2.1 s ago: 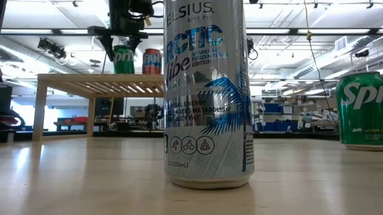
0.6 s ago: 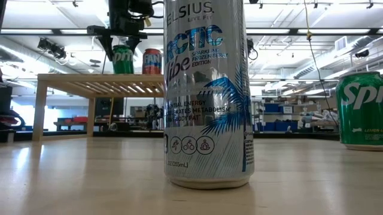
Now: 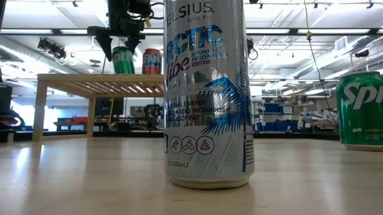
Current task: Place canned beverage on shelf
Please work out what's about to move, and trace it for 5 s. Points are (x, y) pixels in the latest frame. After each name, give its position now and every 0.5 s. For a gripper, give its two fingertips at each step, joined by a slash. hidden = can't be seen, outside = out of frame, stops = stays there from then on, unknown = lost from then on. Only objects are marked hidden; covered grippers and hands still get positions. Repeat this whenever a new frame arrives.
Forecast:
robot's left gripper: (130, 61)/(111, 61) (131, 60)/(110, 61) (133, 56)/(113, 59) (127, 46)/(111, 51) (115, 28)/(115, 34) (114, 24)/(121, 26) (117, 22)/(119, 11) outside outside outside outside

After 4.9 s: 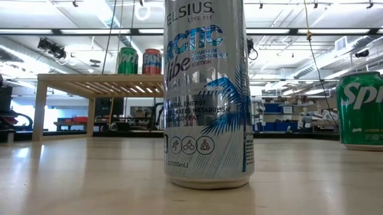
robot's left gripper: outside outside outside (75, 25)/outside (85, 40)/(78, 15) (78, 43)/(70, 17) (66, 35)/(54, 6) (63, 40)/(52, 11) (60, 34)/(38, 2) (58, 27)/outside (75, 25)/outside
robot's right gripper: outside outside (197, 0)/(200, 27) (214, 36)/(221, 54) (220, 51)/(226, 71) (215, 65)/(221, 83) (194, 88)/(200, 98) (181, 82)/(188, 93) (170, 68)/(177, 80) (132, 5)/(142, 25) outside

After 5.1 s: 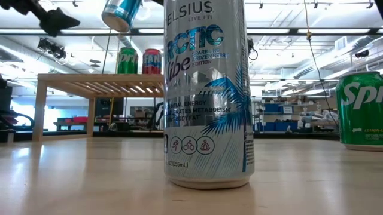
silver and blue slim can: (124, 6) (127, 3) (134, 7) (131, 3) (130, 2) (130, 3) (132, 6) (133, 7) (124, 7) (108, 7) (96, 14)
robot's left gripper: (80, 24)/outside (87, 22)/outside (91, 18)/outside (117, 21)/outside (133, 10)/outside (148, 16)/outside (148, 14)/outside (147, 10)/outside (141, 11)/outside (124, 12)/outside (106, 17)/(96, 4)

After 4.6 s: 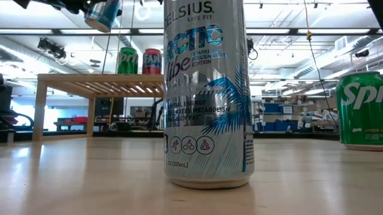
silver and blue slim can: (105, 7) (94, 15) (90, 27) (91, 42) (91, 48) (91, 53) (92, 56) (94, 58) (96, 61) stops
robot's left gripper: (119, 12)/outside (104, 19)/(96, 6) (105, 30)/(107, 21) (97, 49)/(107, 46) (87, 51)/(99, 50) (92, 58)/(104, 57) (93, 67)/(106, 66) (95, 72)/(108, 71) (94, 73)/(109, 72) (95, 71)/(110, 69) (95, 65)/(110, 63)

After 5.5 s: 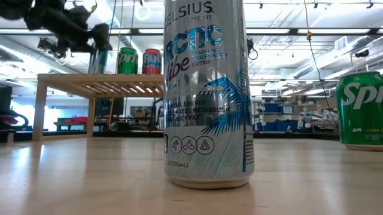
robot's left gripper: (99, 50)/(113, 47) (95, 27)/(109, 25) (100, 11)/(110, 5) (103, 25)/(112, 24) (104, 25)/(113, 23) (98, 30)/(109, 29) (95, 39)/(107, 41) (93, 46)/(106, 47) (94, 54)/(107, 56) (92, 55)/(104, 58) (94, 55)/(102, 57)
robot's right gripper: outside outside outside outside (208, 6)/(211, 20) stops

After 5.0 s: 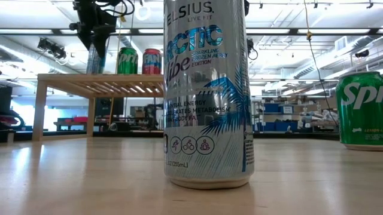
silver and blue slim can: (96, 61) (96, 62) (96, 56) (99, 52) (100, 52) (101, 54) (100, 57) (100, 59) (101, 61) stops
robot's left gripper: (94, 55)/(102, 57) (98, 56)/(103, 57) (100, 48)/(104, 48) (104, 45)/(103, 41) (104, 46)/(103, 43) (104, 48)/(105, 45) (101, 52)/(104, 49) (102, 54)/(106, 51) (101, 57)/(106, 54) (100, 53)/(105, 50) (101, 51)/(108, 48)
robot's right gripper: (207, 6)/(211, 22) (207, 6)/(211, 23) (208, 5)/(211, 22) outside/(212, 15) outside/(210, 12) outside/(209, 11) outside/(210, 9) stops

